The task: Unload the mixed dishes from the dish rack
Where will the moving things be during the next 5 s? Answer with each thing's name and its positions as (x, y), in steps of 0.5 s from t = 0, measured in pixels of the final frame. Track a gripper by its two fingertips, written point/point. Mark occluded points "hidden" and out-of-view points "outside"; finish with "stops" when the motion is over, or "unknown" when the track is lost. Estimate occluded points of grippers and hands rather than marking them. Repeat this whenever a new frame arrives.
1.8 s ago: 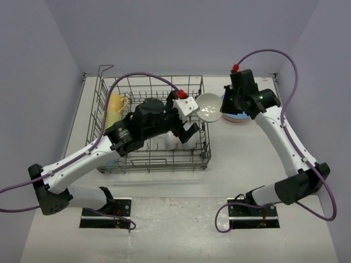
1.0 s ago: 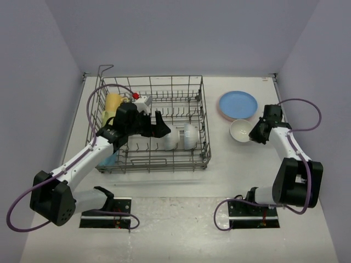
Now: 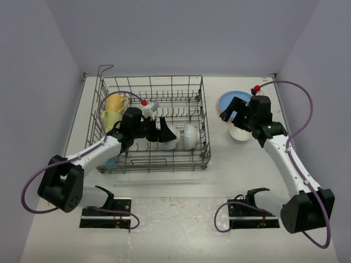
white bowl: (172, 137) (172, 137) (172, 138) (170, 140) (172, 114) (178, 108) (191, 106) (200, 106) (227, 109) (243, 121) (242, 126)
robot's left gripper: (164, 136)/(176, 137) (169, 138)/(175, 139) (175, 140)/(175, 140) (171, 140)/(172, 139) (171, 113)/(171, 113) (179, 118)/(179, 118) (200, 121)/(200, 121) (204, 124)/(204, 124) (189, 106)/(200, 126) (165, 119)/(179, 126) (173, 128)/(184, 132)
robot's right gripper: (221, 115)/(237, 122) (199, 127)/(206, 128) (201, 129)/(203, 130) (199, 131)/(201, 131) (199, 130)/(199, 130) (196, 98)/(214, 105) (200, 97)/(220, 97) (211, 109)/(212, 109) (237, 113)/(238, 113) (255, 129)/(255, 130) (251, 133)/(252, 133)

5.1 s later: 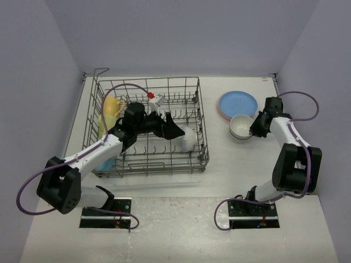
white bowl: (189, 139) (189, 139) (189, 139) (188, 137) (187, 136) (185, 139) (185, 123) (185, 110) (180, 107) (184, 106) (207, 105)
robot's left gripper: (174, 128)/(184, 133) (176, 133)/(186, 136) (180, 137)/(189, 139) (186, 138)/(193, 139) (192, 139)/(193, 139) (190, 141)/(191, 141) (187, 127)/(187, 127) (182, 118)/(182, 119) (181, 120)/(181, 121) (188, 124)/(188, 125) (187, 102)/(193, 125)
robot's right gripper: (250, 133)/(252, 134) (245, 124)/(257, 133) (219, 116)/(234, 121) (197, 125)/(200, 126) (199, 126)/(199, 126) (198, 128)/(199, 128) (197, 128)/(198, 128) (193, 107)/(206, 112) (194, 88)/(214, 90) (188, 107)/(203, 105) (217, 106)/(219, 106)

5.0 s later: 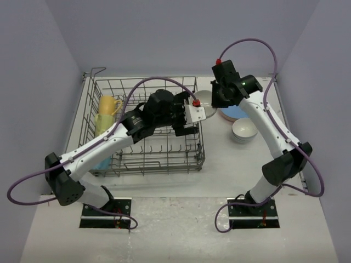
white bowl: (204, 104) (245, 120) (245, 122) (247, 126) stops
yellow mug: (109, 106) hidden hidden hidden hidden (109, 106) (109, 106) (109, 106) (109, 106) (107, 104) (106, 99)
robot's left gripper: (189, 103)/(194, 126) (133, 89)/(154, 94) (107, 104)/(128, 100) (97, 107)/(119, 103) (98, 112)/(119, 111) (109, 100)/(128, 100) (115, 105)/(130, 108) (117, 107)/(125, 109) (118, 105)/(121, 106) (118, 102)/(119, 102) (111, 92)/(112, 92)
robot's right gripper: (215, 106)/(216, 106) (256, 126)/(258, 127) (254, 127)/(256, 127) (249, 124)/(258, 129) (242, 110)/(260, 118) (208, 108)/(225, 112) (206, 107)/(224, 112) (208, 108)/(226, 113) stops

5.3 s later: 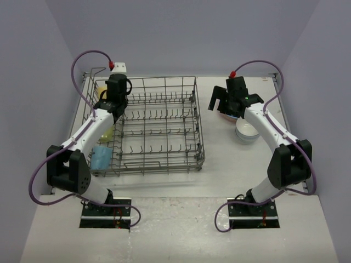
yellow mug: (106, 95) (149, 99) (181, 111) (186, 109) (209, 106) (223, 114) (218, 123) stops
robot's left gripper: (115, 91)/(116, 91) (149, 95)/(150, 96) (178, 112)/(178, 113) (183, 113)/(183, 114) (160, 95)/(175, 105) (117, 112)/(138, 109) (100, 118)/(120, 111) (95, 125)/(114, 119) (92, 123)/(111, 116) (98, 123)/(114, 118) (101, 120)/(101, 119)
robot's right gripper: (209, 108)/(227, 113) (206, 97)/(223, 100) (190, 100)/(204, 103) (190, 112)/(190, 112) (226, 101)/(227, 101) (231, 116)/(232, 116) (223, 125)/(224, 124) (219, 124)/(230, 119) (223, 118)/(237, 112) (225, 115)/(239, 110) (225, 115)/(240, 110)

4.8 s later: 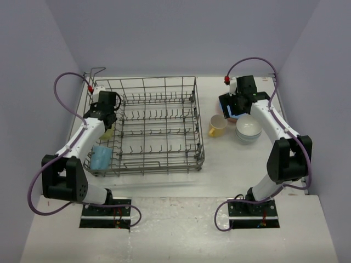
light green mug: (106, 127) (109, 123) (125, 106) (166, 105) (194, 109) (221, 114) (234, 135) (234, 146) stops
light blue mug: (101, 158) (106, 156) (108, 156) (108, 156) (108, 156) (108, 156) (108, 156) (108, 156) (108, 158) (110, 154) (121, 134)
robot's left gripper: (102, 120)/(108, 118) (102, 119)/(104, 118) (115, 100)/(117, 100) (155, 98)/(157, 100) (161, 97)/(165, 102) (130, 94)/(150, 95) (114, 129)/(136, 126) (105, 148)/(127, 146) (106, 154)/(119, 154) (112, 155)/(114, 155) (118, 129)/(120, 129)
robot's right gripper: (225, 115)/(240, 110) (224, 113)/(240, 109) (217, 97)/(233, 95) (175, 99)/(186, 100) (175, 110)/(175, 110) (228, 107)/(229, 107) (244, 145)/(245, 145) (243, 149)/(243, 150) (234, 144)/(249, 151) (237, 131)/(254, 140) (226, 122)/(242, 128)

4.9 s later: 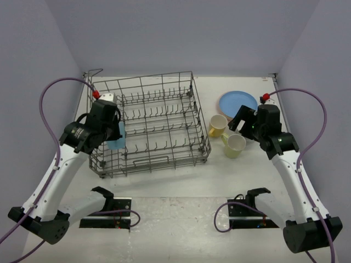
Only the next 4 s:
light blue mug: (116, 135) (155, 126) (166, 122) (178, 126) (226, 136) (235, 161) (228, 165) stops
robot's left gripper: (116, 132)/(118, 132) (151, 125)/(152, 126) (160, 123)/(160, 125) (160, 109)/(168, 129) (145, 99)/(162, 106) (146, 107)/(164, 110) (141, 110)/(160, 111) (133, 111)/(153, 111) (115, 115)/(137, 113)
robot's right gripper: (229, 123)/(246, 130) (192, 110)/(205, 112) (172, 117)/(181, 118) (181, 118)/(181, 118) (242, 125)/(242, 125) (250, 164)/(250, 165) (241, 166)/(241, 166) (232, 155)/(251, 164) (248, 122)/(268, 133)

